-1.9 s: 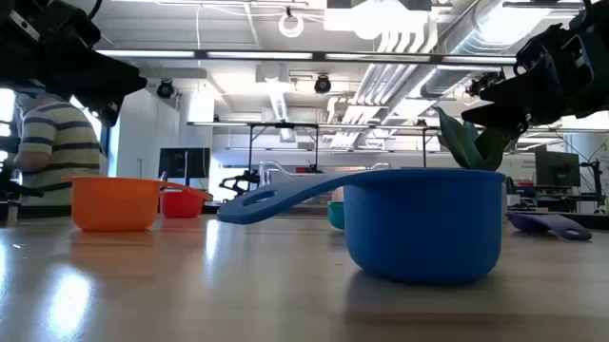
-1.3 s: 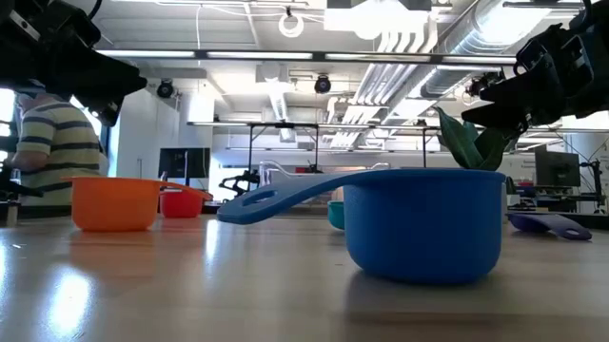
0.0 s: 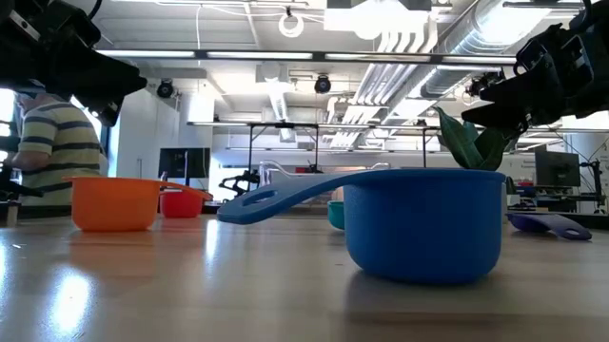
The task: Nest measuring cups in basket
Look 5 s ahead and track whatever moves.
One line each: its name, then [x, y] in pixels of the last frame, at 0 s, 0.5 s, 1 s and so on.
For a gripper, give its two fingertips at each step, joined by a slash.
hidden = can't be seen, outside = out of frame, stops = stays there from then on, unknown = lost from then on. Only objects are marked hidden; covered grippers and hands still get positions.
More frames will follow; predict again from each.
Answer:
robot's left gripper: [145, 81]/[139, 74] [145, 81]/[139, 74] [146, 82]/[141, 74] [158, 90]/[157, 81] [159, 52]/[158, 42] [165, 63]/[167, 56] [182, 89]/[187, 85] [188, 118]/[192, 114] [213, 105]/[217, 103] [218, 116]/[221, 115] [202, 162]/[209, 161]

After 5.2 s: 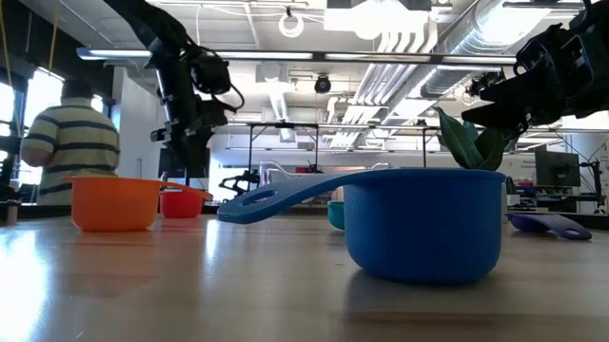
red measuring cup: [180, 203] [180, 203] [178, 203] [177, 203] [170, 189] [156, 152] [130, 124] [114, 116] [114, 116] [122, 117] [119, 123]
robot's left gripper: [192, 173]/[200, 172] [190, 179]/[199, 178] [187, 192]/[196, 191] [185, 201]/[190, 201] [183, 191]/[183, 191] [175, 145]/[175, 145] [154, 120]/[154, 120] [142, 113]/[143, 113] [149, 116]/[150, 115] [164, 117]/[165, 117] [153, 115]/[155, 115]

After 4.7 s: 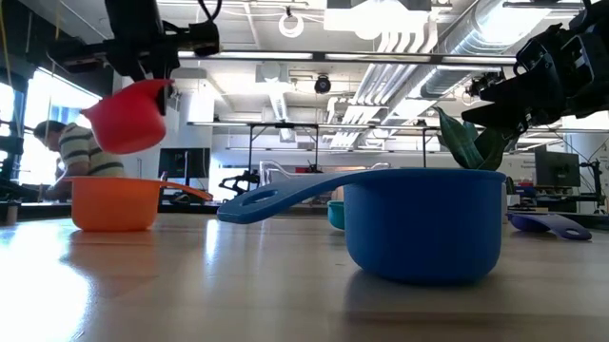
red measuring cup: [127, 118] [113, 127] [118, 136] [120, 144] [115, 149] [117, 160] [120, 185] [121, 199] stops
robot's left gripper: [161, 115]/[162, 114] [152, 125]/[154, 125] [155, 136]/[157, 136] [155, 140]/[156, 140] [152, 149]/[154, 149] [154, 157]/[155, 157] [149, 157]/[160, 157] [164, 141]/[174, 139] [152, 113]/[155, 108] [106, 126]/[99, 121] [117, 157]/[108, 154]
robot's right gripper: [478, 98]/[461, 118] [478, 98]/[461, 117] [479, 97]/[461, 117] [479, 96]/[461, 116] [479, 96]/[461, 116] [479, 94]/[461, 115] [479, 94]/[461, 115] [474, 80]/[463, 117] [458, 81]/[458, 119] [455, 85]/[458, 121] [455, 91]/[460, 127]

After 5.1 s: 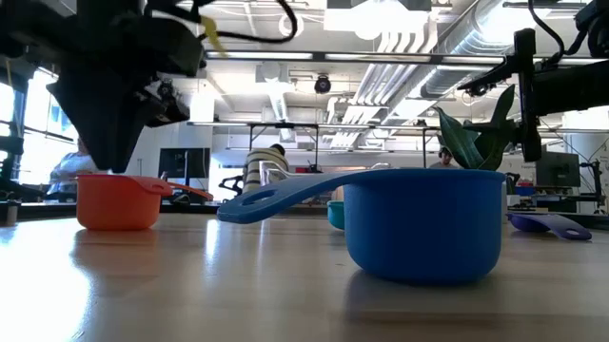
robot's left gripper: [120, 172]/[111, 170] [129, 212]/[121, 212] [164, 205]/[162, 206] [181, 186]/[179, 186] [221, 149]/[221, 149] [179, 184]/[180, 184] [174, 189]/[175, 189] [134, 205]/[135, 205] [133, 208]/[134, 207] [152, 207]/[153, 206] [162, 163]/[163, 162]
robot's right gripper: [455, 92]/[460, 127] [454, 94]/[460, 129] [454, 95]/[460, 130] [454, 95]/[460, 130] [454, 95]/[460, 130] [454, 94]/[460, 129] [454, 94]/[460, 129] [454, 94]/[459, 129] [454, 94]/[459, 129] [454, 92]/[459, 129] [455, 49]/[455, 86]

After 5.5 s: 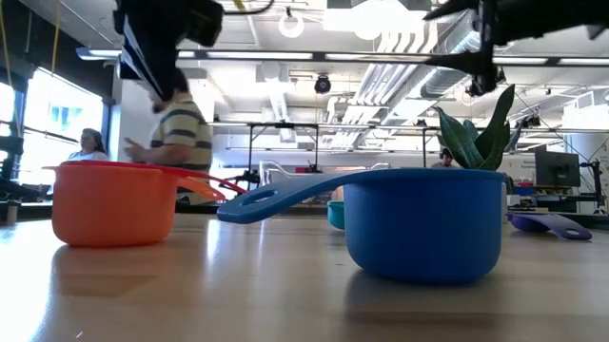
robot's left gripper: [168, 99]/[169, 96] [110, 97]/[110, 94] [45, 114]/[44, 112] [53, 101]/[53, 97] [54, 95]/[55, 91] [63, 90]/[63, 85] [72, 91]/[72, 87] stops
robot's right gripper: [414, 21]/[418, 61] [366, 12]/[375, 66] [300, 19]/[315, 84] [257, 21]/[264, 92] [242, 81]/[246, 143] [225, 127]/[231, 175] [215, 144]/[217, 192] [221, 162]/[223, 203] [220, 178]/[224, 206] [221, 182]/[224, 201] [223, 180]/[226, 196]

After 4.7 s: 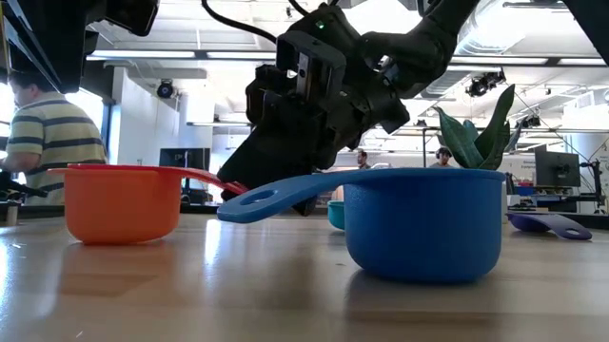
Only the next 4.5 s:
red measuring cup: [128, 199] [133, 197] [158, 182] [163, 150] [169, 118] [173, 94] [204, 162] [219, 182] [220, 187] [218, 176]
orange measuring cup: [128, 203] [132, 202] [160, 188] [158, 194] [155, 201] [154, 204] [154, 204] [152, 204] [140, 204] [135, 204]
robot's right gripper: [222, 183]/[224, 199] [221, 175]/[223, 189] [217, 168]/[217, 170] [205, 133]/[205, 133] [237, 87]/[237, 87] [224, 56]/[224, 56] [250, 139]/[250, 139] [262, 162]/[262, 162] [267, 160]/[267, 160] [256, 159]/[256, 159]

